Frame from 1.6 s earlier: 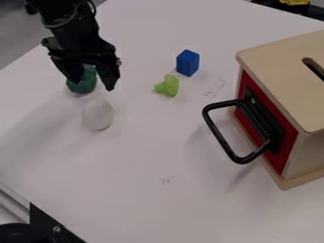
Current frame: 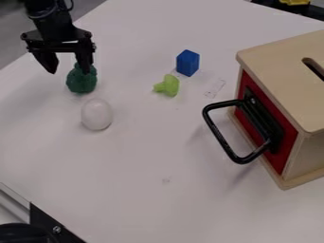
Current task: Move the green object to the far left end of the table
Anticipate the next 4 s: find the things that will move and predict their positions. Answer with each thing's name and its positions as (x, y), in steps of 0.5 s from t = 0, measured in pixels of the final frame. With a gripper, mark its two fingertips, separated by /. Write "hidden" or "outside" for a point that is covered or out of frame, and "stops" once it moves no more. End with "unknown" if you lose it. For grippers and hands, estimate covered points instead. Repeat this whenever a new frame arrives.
dark green toy vegetable: (82, 79) (82, 78) (83, 76) (82, 67) (82, 36) (87, 32) (91, 34) (96, 37) (99, 39)
robot gripper: (53, 74)/(86, 74) (64, 77)/(86, 77) (71, 78)/(86, 77) (70, 68)/(85, 68) (71, 37)/(85, 36) (76, 32)/(91, 31) (79, 35)/(98, 33) (81, 37)/(106, 35) (83, 38)/(111, 37)

